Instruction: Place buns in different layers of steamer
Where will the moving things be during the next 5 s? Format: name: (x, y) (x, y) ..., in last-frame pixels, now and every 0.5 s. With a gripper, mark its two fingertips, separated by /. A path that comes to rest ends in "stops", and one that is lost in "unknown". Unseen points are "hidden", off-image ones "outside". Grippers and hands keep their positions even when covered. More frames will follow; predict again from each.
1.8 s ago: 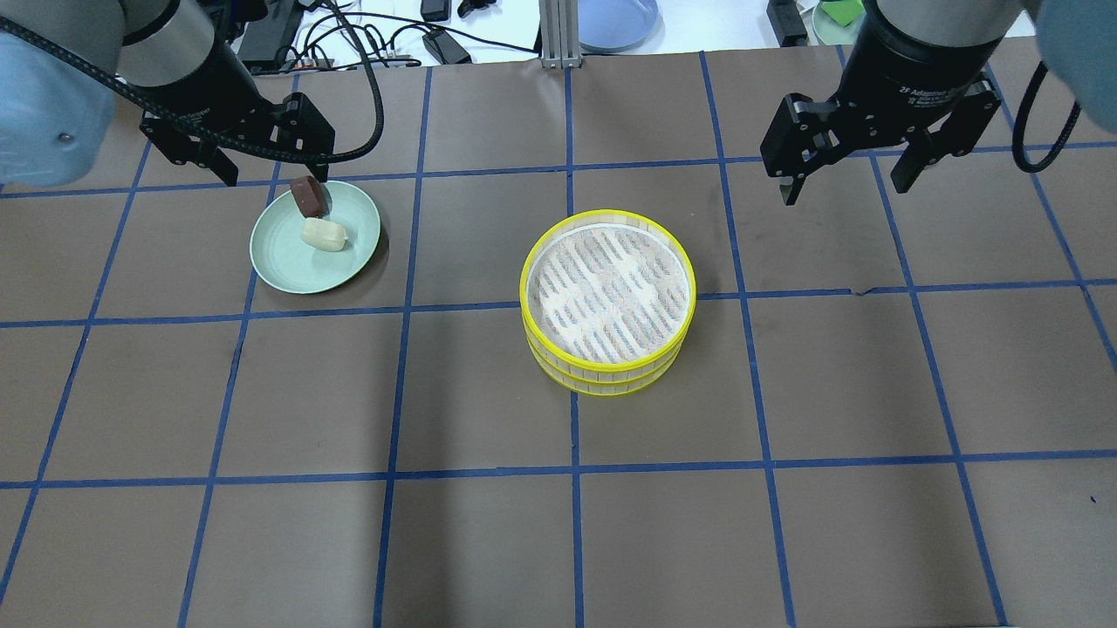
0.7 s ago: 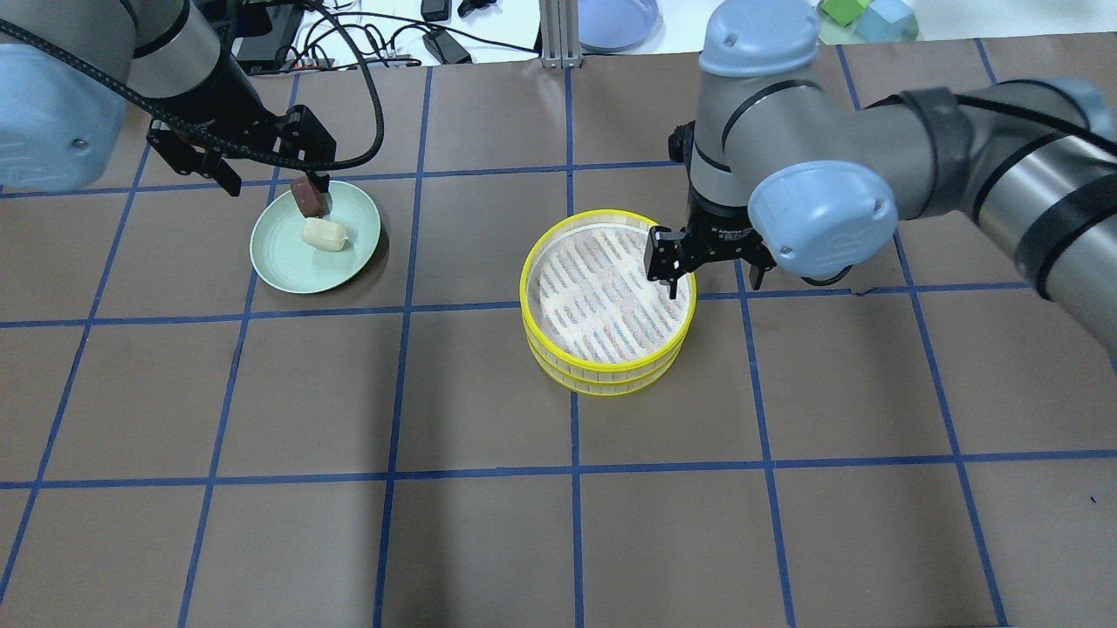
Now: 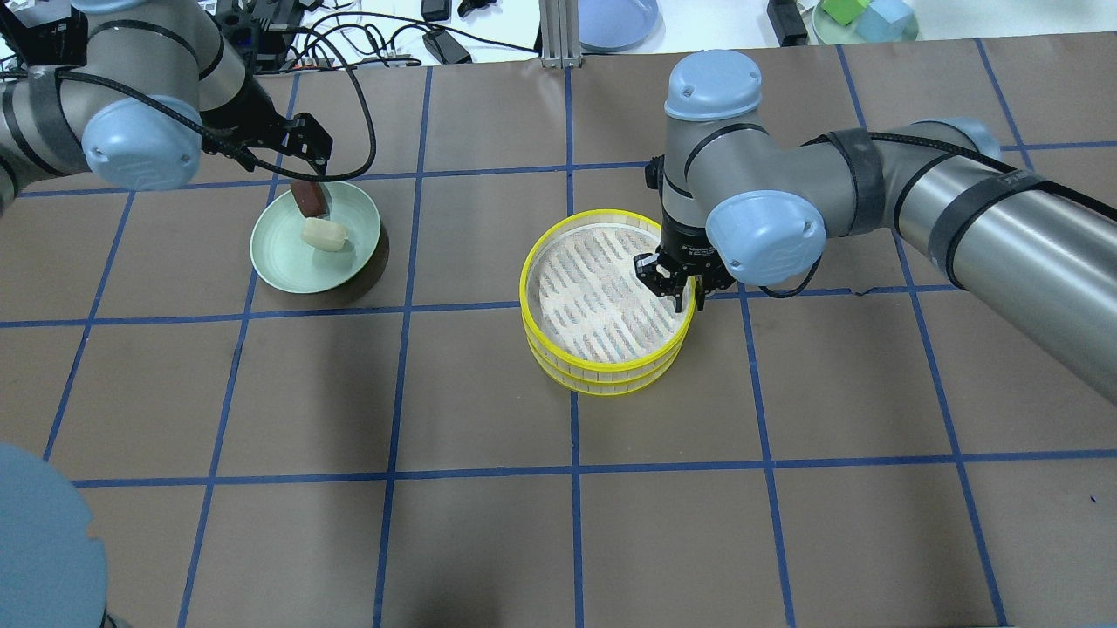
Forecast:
yellow-rimmed steamer tray: (607, 297) (687, 295) (767, 293) (847, 291) (851, 294) (852, 296) (852, 297) (848, 297) (840, 298) (777, 301) (694, 304)
white bun: (323, 234) (321, 236) (318, 238) (316, 241) (357, 219) (400, 197) (512, 236) (592, 287) (591, 287) hidden hidden
robot's left gripper: (258, 167)/(322, 170) (278, 196)/(332, 200) (290, 226)/(336, 227) (310, 233)/(323, 233) (306, 211)/(311, 211) (378, 184)/(382, 182) (514, 217)/(518, 215) (586, 282)/(591, 279) (577, 291)/(615, 272) (467, 226)/(529, 208) (332, 194)/(393, 188)
robot's right gripper: (677, 309)/(697, 307) (717, 290)/(724, 289) (856, 269)/(863, 268) (927, 271)/(934, 269) (929, 274)/(936, 272) (928, 276)/(935, 274) (927, 276)/(934, 274) (926, 277)/(932, 275) (920, 279)/(927, 278) (876, 279)/(883, 278) (744, 295)/(751, 294)

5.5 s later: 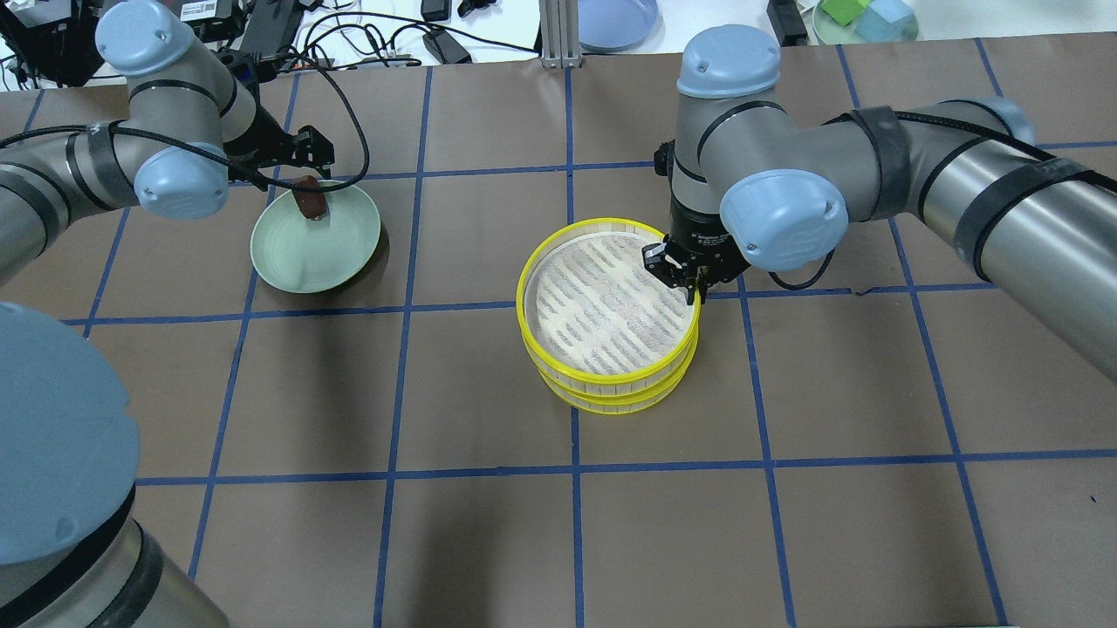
brown bun: (309, 197) (309, 200) (309, 203) (349, 193) (400, 178) (505, 207) (604, 266) (609, 292) (633, 297) (649, 297) (649, 297)
robot's left gripper: (269, 186)/(326, 175) (276, 198)/(328, 185) (300, 201)/(320, 195) (312, 187)/(321, 184) (384, 173)/(390, 170) (517, 203)/(523, 199) (603, 260)/(610, 256) (596, 300)/(633, 281) (571, 284)/(633, 250) (444, 210)/(511, 179) (240, 181)/(320, 170)
robot's right gripper: (690, 302)/(697, 302) (698, 308)/(704, 307) (693, 311)/(716, 308) (683, 229)/(766, 221) (736, 167)/(839, 163) (799, 156)/(904, 150) (799, 160)/(903, 155) (800, 162)/(904, 156) (799, 167)/(903, 162) stops

